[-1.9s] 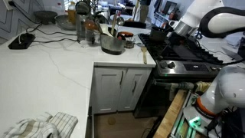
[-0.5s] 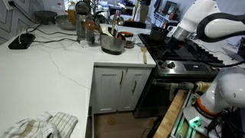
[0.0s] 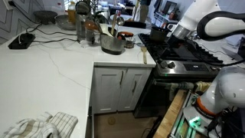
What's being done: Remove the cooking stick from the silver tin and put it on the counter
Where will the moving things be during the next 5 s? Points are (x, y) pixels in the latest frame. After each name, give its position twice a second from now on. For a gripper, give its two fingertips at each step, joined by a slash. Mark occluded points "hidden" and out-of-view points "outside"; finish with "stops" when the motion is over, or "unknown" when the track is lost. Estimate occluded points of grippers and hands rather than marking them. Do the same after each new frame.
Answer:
gripper: (162, 58)/(158, 63) (151, 43)/(144, 45) (142, 32)/(133, 30) (133, 22)/(122, 19) (132, 22)/(121, 19) (127, 23)/(116, 18) (117, 27)/(107, 21) (115, 27)/(105, 22) (117, 26)/(108, 23) (115, 26)/(112, 25) (114, 24)/(112, 24)

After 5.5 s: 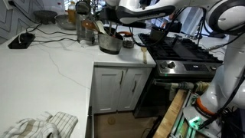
wooden cooking stick: (110, 30) (112, 29) (114, 27) (117, 24) (123, 24) (133, 27) (142, 30) (146, 35) (149, 40) (152, 45) (148, 48)
wooden spatula: (111, 30) (112, 29) (114, 27) (117, 24) (124, 24) (133, 27) (143, 30) (146, 35) (150, 40) (152, 45) (149, 48)
gripper: (113, 17)/(111, 16) (116, 12)/(113, 11) (118, 10)/(115, 9) (122, 5)/(119, 5) (127, 6)/(125, 5) (136, 8)/(133, 8) (149, 17)/(146, 17) (154, 29)/(151, 29) (153, 29)/(151, 29) (154, 37)/(152, 38) (152, 41)/(150, 42)

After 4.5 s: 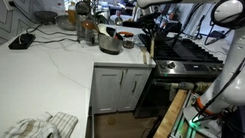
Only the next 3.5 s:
wooden cooking stick: (152, 45) (149, 48) (145, 50) (142, 52) (137, 53) stops
wooden spatula: (153, 45) (149, 48) (146, 50) (143, 52) (140, 53) stops
gripper: (155, 37)/(152, 38) (152, 41)/(150, 42) (147, 44)/(145, 45) (145, 45)/(142, 46) (147, 43)/(138, 45) (150, 36)/(140, 38) (156, 26)/(146, 31) (162, 19)/(152, 23)

